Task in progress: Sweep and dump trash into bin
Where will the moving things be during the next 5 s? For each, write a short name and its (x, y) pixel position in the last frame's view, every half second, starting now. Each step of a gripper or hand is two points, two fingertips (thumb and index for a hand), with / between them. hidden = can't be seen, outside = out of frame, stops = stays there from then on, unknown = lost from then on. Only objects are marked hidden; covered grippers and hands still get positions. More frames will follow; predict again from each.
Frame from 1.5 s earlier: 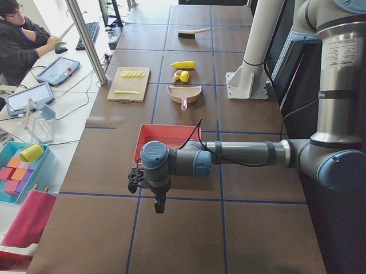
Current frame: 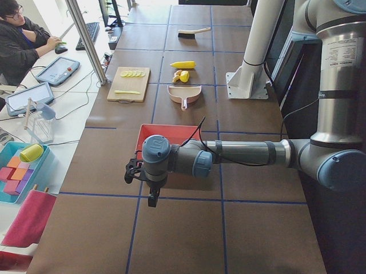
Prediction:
hand on the left: (58, 39)/(62, 41) (58, 39)/(62, 41) (58, 39)/(62, 41) (58, 39)/(62, 41) (57, 39)/(61, 41) (57, 38)/(61, 41) (56, 38)/(60, 41) (53, 38)/(57, 41) (40, 47)/(44, 50) stops
hand on the right: outside outside outside outside outside outside outside (12, 24)/(9, 26) (34, 44)/(32, 47) (36, 46)/(35, 49) (37, 46)/(35, 50)
robot's left gripper: (154, 203)/(159, 182) (144, 187)/(152, 169) (136, 159)/(147, 144) (138, 142)/(151, 129) (142, 136)/(155, 125) (145, 134)/(158, 123) (145, 134)/(158, 123) (145, 134)/(158, 123) (145, 135)/(158, 124) (145, 134)/(158, 123) (144, 131)/(158, 121)
robot's right gripper: (187, 3)/outside (183, 2)/outside (180, 1)/outside (180, 5)/(181, 1) (187, 14)/(189, 10) (193, 24)/(194, 20) (198, 32)/(198, 27) (199, 34)/(200, 29) stops

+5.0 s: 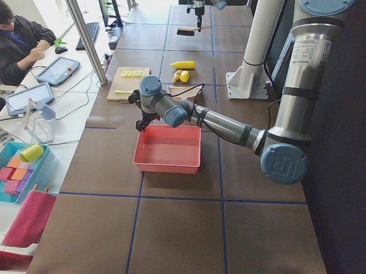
hand brush with black bristles: (190, 31) (189, 31) (188, 31) (187, 31) (186, 31) (185, 31) (186, 33) (186, 34) (187, 37) (189, 41) (190, 46)
hand on the left: (40, 49)/(44, 53) (40, 49)/(44, 52) (40, 49)/(44, 52) (41, 49)/(45, 52) (41, 49)/(45, 52) (41, 49)/(45, 52) (41, 48)/(45, 51) (41, 47)/(46, 51) (44, 46)/(49, 49) (54, 41)/(60, 43) (54, 41)/(59, 43)
hand on the right: (37, 46)/(35, 50) (37, 46)/(35, 50) (37, 46)/(35, 50) (37, 46)/(35, 50) (37, 46)/(35, 50) (37, 46)/(35, 50) (30, 44)/(30, 48) (22, 40)/(22, 46) (14, 33)/(14, 38) (11, 13)/(8, 10) (12, 13)/(9, 10)
robot's left gripper: (144, 131)/(158, 120) (152, 114)/(167, 106) (168, 99)/(182, 94) (173, 95)/(188, 92) (174, 100)/(188, 98) (177, 104)/(191, 102) (180, 106)/(190, 106) (180, 108)/(185, 107) (180, 106)/(184, 105) (177, 107)/(182, 107) (177, 104)/(182, 104)
robot's right gripper: (200, 32)/(200, 30) (199, 31)/(199, 29) (197, 32)/(197, 30) (196, 32)/(196, 31) (195, 32)/(195, 31) (195, 32)/(195, 30) (195, 32)/(196, 31) (196, 34)/(197, 33) (197, 37)/(198, 36) (200, 41)/(200, 39) (202, 46)/(202, 44)

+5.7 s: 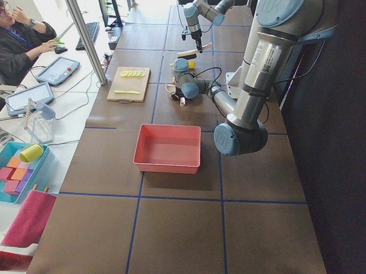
hand brush with black bristles: (191, 53) (191, 57) (191, 61) (191, 67) (191, 72) (191, 77) (190, 78) (185, 76) (179, 70) (176, 63) (175, 58)
yellow corn cob: (183, 65) (183, 66) (183, 69) (183, 75) (183, 81) (182, 86) (180, 89) (180, 89) (180, 89) (181, 87) (181, 85)
robot's right gripper: (202, 52)/(202, 50) (202, 55)/(202, 53) (200, 60)/(200, 58) (200, 65)/(199, 63) (201, 72)/(201, 70) (199, 78)/(199, 76) (199, 80)/(199, 77) (195, 77)/(196, 75) (190, 70)/(191, 68) (188, 63)/(188, 61) (186, 58)/(186, 56)

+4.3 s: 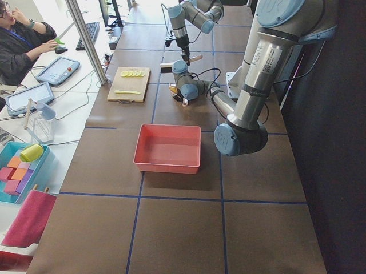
hand brush with black bristles: (176, 65) (175, 60) (175, 53) (175, 45) (175, 43) (175, 40) (175, 34) (175, 33) (177, 31) (178, 27) (180, 25)
beige dustpan: (185, 92) (184, 90) (182, 86) (175, 80) (177, 77) (178, 80) (180, 86) (177, 92) (171, 109) (165, 128) (164, 133)
yellow corn cob: (181, 88) (181, 86) (179, 82) (172, 76) (172, 73) (173, 75) (175, 80) (171, 85) (164, 100) (158, 117) (157, 123)
tan ginger root: hidden hidden hidden hidden (173, 76) (173, 79) (174, 84) (170, 90) hidden hidden hidden
yellow toy potato: hidden hidden (192, 78) (186, 72) hidden hidden (197, 79) hidden hidden (179, 114) (180, 122)
hand on the right: (13, 15)/(9, 12) (13, 15)/(9, 12) (13, 15)/(10, 12) (13, 15)/(11, 12) (22, 15)/(23, 10) (26, 11)/(28, 7) (27, 4)/(26, 1) outside outside outside outside
robot's left gripper: (184, 104)/(188, 104) (183, 102)/(188, 102) (183, 98)/(187, 98) (176, 94)/(181, 93) (179, 91)/(184, 89) (184, 92)/(190, 91) (185, 99)/(191, 98) (183, 104)/(190, 103) (173, 122)/(180, 121) (166, 149)/(173, 148) (161, 163)/(169, 162)
robot's right gripper: (188, 65)/(189, 63) (186, 60)/(187, 58) (186, 54)/(186, 52) (186, 46)/(187, 44) (186, 44)/(187, 42) (185, 43)/(186, 41) (187, 35)/(187, 33) (187, 34)/(187, 32) (187, 33)/(187, 31) (189, 28)/(189, 26) (192, 22)/(192, 20)

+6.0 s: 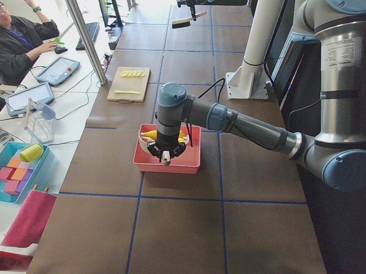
hand brush with black bristles: (185, 21) (186, 22) (186, 23) (186, 25) (186, 27) (188, 31) (189, 34) stops
beige dustpan: (164, 144) (166, 145) (167, 147) (168, 147) (170, 140) (171, 130) (172, 119) (169, 114) (164, 105) (167, 99) (176, 95)
tan ginger root: (156, 142) (160, 146) (165, 150) stops
yellow toy potato: (181, 137) (185, 139) (189, 141) (193, 143) stops
hand on the right: (25, 2)/(23, 0) (21, 6)/(18, 4) (16, 10)/(13, 7) (12, 13)/(10, 9) (12, 11)/(15, 4) stops
robot's left gripper: (161, 161)/(169, 161) (162, 162)/(170, 162) (163, 157)/(171, 158) (164, 155)/(172, 156) (165, 150)/(172, 151) (169, 139)/(177, 139) (170, 133)/(177, 133) (168, 129)/(175, 128) (162, 121)/(169, 120) (169, 106)/(175, 106) (178, 101)/(183, 101)
robot's right gripper: (195, 20)/(195, 18) (197, 20)/(197, 19) (198, 22)/(197, 20) (197, 24)/(197, 22) (196, 28)/(196, 26) (198, 32)/(198, 31) (199, 34)/(199, 33) (199, 35)/(199, 33) (199, 36)/(199, 30) (196, 32)/(196, 26) (192, 28)/(193, 22)

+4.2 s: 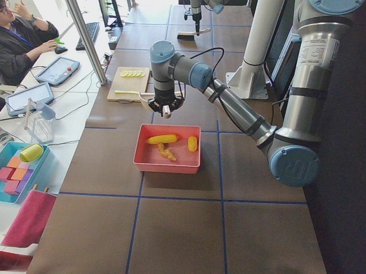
beige dustpan: (162, 102) (171, 98) (179, 93) (183, 91) (183, 93) (182, 94) (182, 95) stops
hand on the right: (11, 10)/(16, 3) (11, 10)/(16, 3) (11, 10)/(16, 3) (14, 9)/(18, 3) (19, 8)/(22, 2) (24, 6)/(26, 1) (26, 5)/(28, 0) (25, 4)/(27, 0) (24, 3)/(26, 0) (28, 14)/(32, 11) (33, 25)/(38, 23)
robot's left gripper: (163, 115)/(170, 114) (172, 103)/(178, 102) (180, 102)/(185, 101) (180, 103)/(185, 103) (178, 107)/(183, 107) (178, 107)/(183, 107) (176, 106)/(185, 106) (174, 102)/(188, 102) (170, 97)/(185, 94) (156, 112)/(170, 104) (146, 146)/(154, 132)
robot's right gripper: (198, 35)/(199, 29) (194, 30)/(195, 24) (191, 28)/(192, 22) (190, 28)/(192, 22) (190, 28)/(191, 22) (189, 28)/(191, 22) (189, 28)/(191, 22) (189, 28)/(191, 22) (189, 28)/(191, 22) (185, 26)/(187, 21) (178, 24)/(180, 19)

